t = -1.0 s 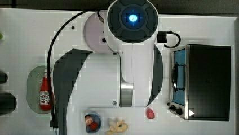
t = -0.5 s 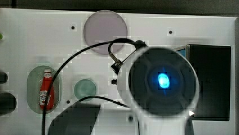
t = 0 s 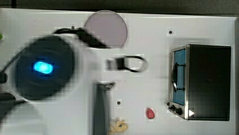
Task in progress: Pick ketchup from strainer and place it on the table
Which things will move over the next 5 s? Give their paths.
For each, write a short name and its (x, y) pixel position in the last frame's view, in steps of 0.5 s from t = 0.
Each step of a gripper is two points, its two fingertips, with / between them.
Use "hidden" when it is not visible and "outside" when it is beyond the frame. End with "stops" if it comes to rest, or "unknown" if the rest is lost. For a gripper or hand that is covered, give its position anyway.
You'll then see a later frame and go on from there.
red ketchup bottle: hidden (47, 91) (47, 91) (47, 91) (47, 91) (47, 90) (46, 88) (47, 89) (58, 76) (69, 63) (92, 52)
gripper: (104, 79)/(81, 63) (60, 91)/(38, 85) (31, 98)/(8, 98) (46, 100)/(27, 102) (53, 98)/(35, 98) (56, 97)/(39, 96) (52, 94)/(40, 94) (50, 97)/(38, 96) (42, 99)/(28, 97) (54, 82)/(38, 79) (89, 64)/(75, 59)

